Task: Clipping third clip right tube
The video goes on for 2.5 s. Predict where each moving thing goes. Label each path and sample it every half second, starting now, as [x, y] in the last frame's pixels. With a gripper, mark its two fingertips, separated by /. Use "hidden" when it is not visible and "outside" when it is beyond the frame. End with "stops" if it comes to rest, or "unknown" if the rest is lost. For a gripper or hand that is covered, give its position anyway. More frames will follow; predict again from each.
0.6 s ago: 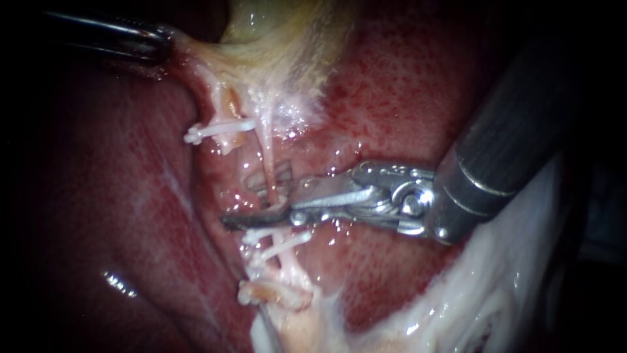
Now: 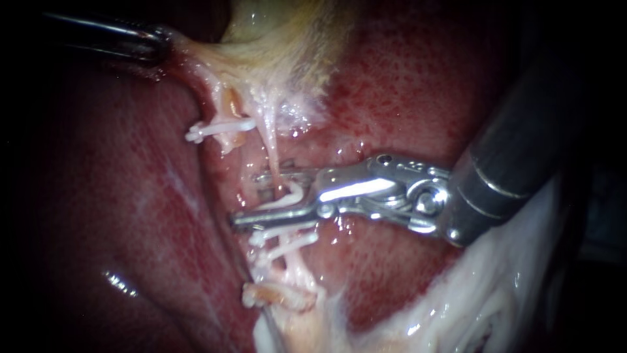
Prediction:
white surgical clip: [270, 198] [280, 191] [270, 184] [266, 181] [266, 179] [265, 176]
right gripper: [232, 222]/[254, 178] [249, 218]/[244, 176] [239, 211]/[230, 169] [234, 206]/[224, 167] [230, 198]/[224, 172] [223, 186]/[221, 174]

